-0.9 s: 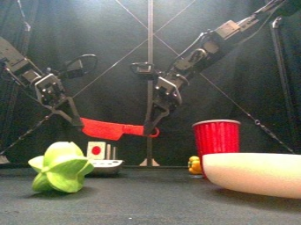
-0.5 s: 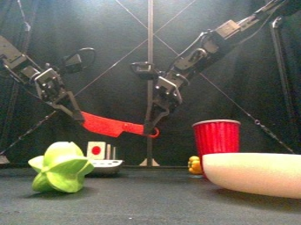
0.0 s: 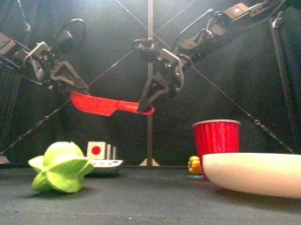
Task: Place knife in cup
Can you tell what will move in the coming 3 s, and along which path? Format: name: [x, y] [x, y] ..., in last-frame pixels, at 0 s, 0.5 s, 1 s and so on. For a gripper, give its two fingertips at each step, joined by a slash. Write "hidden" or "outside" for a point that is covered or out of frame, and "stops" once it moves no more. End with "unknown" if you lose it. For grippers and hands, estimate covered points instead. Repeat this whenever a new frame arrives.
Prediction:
red plastic knife: [108, 105] [116, 94] [150, 101] [195, 78] [230, 95] [235, 109] [226, 134]
left gripper: [88, 89]/[87, 96] [75, 70]/[76, 78] [72, 69]/[74, 78] [72, 70]/[74, 79] [71, 75]/[72, 83] stops
right gripper: [140, 112]/[144, 110] [150, 92]/[156, 91] [184, 81]/[189, 78] [222, 54]/[227, 52] [253, 67]/[257, 63] [258, 75]/[261, 72] [255, 79]/[260, 77]

